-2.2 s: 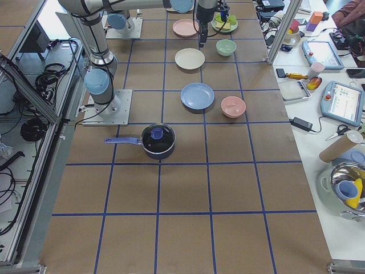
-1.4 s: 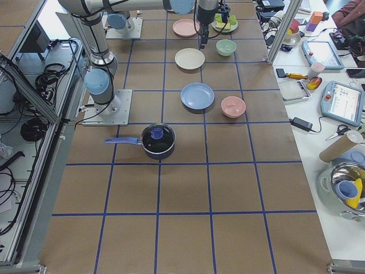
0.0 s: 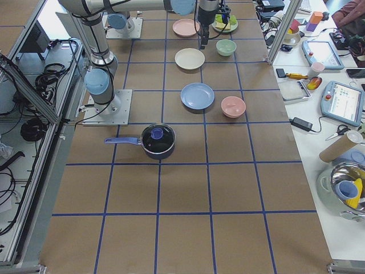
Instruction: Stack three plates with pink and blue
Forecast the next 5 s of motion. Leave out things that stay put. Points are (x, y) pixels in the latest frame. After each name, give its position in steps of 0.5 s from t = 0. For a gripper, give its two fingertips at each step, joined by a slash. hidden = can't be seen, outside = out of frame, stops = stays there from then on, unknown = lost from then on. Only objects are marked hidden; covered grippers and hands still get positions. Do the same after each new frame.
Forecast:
pink plate: (186, 27) (186, 27) (186, 27) (186, 27) (186, 27) (188, 27) (190, 28) (193, 32) (197, 36) (199, 41) (195, 46)
robot's left gripper: outside outside (191, 3)/(191, 10) (188, 23)/(188, 30) (188, 31)/(187, 37) (188, 35)/(188, 36) (191, 34)/(191, 35) (194, 33)/(194, 33) (200, 38)/(200, 39) (201, 49)/(201, 50) (194, 57)/(194, 57)
robot's right gripper: (202, 36)/(202, 49) (203, 41)/(204, 53) (204, 57)/(207, 70) (203, 77)/(206, 90) (199, 92)/(201, 104) (196, 96)/(199, 108) (196, 99)/(197, 110) (195, 103)/(195, 111) (196, 103)/(196, 111) (197, 105)/(196, 111) (197, 106)/(197, 112)

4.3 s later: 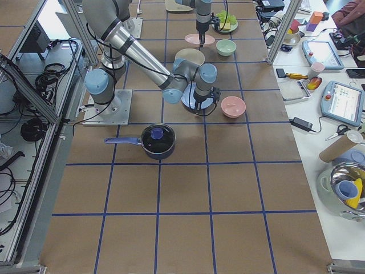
pink plate: (200, 39) (196, 45) (193, 50) (190, 55) (190, 57) stops
blue plate: (197, 96) (198, 96) (198, 95) (199, 93) (203, 84) (207, 75) (207, 67) (201, 59) (196, 50) (194, 50) (192, 51)
robot's left gripper: (202, 45)/(202, 46) (196, 55)/(196, 55) (193, 59)/(193, 59) (193, 58)/(193, 62) (200, 44)/(201, 54) (209, 21)/(212, 30) outside/(211, 3) outside outside stops
robot's right gripper: (197, 104)/(196, 111) (197, 106)/(197, 111) (197, 107)/(197, 111) (198, 108)/(198, 108) (203, 103)/(203, 104) (210, 92)/(210, 92) (208, 72)/(208, 73) (202, 57)/(202, 57) (194, 57)/(194, 58) (192, 58)/(192, 59) (191, 59)/(191, 59)

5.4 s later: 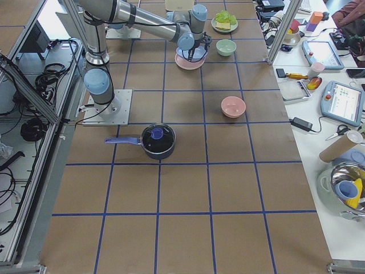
robot's right gripper: (190, 59)/(190, 60) (189, 59)/(189, 59) (188, 59)/(188, 60) (188, 60)/(188, 61) (188, 60)/(188, 61) (188, 61)/(188, 62) (188, 62)/(188, 62) (189, 60)/(188, 64) (195, 53)/(193, 64) (199, 53)/(199, 64) (196, 51)/(197, 62)

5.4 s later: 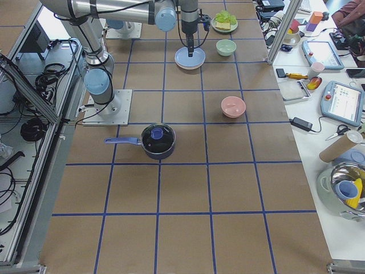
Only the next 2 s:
robot's right gripper: (189, 46)/(191, 56) (183, 34)/(185, 45) (183, 29)/(185, 40) stops

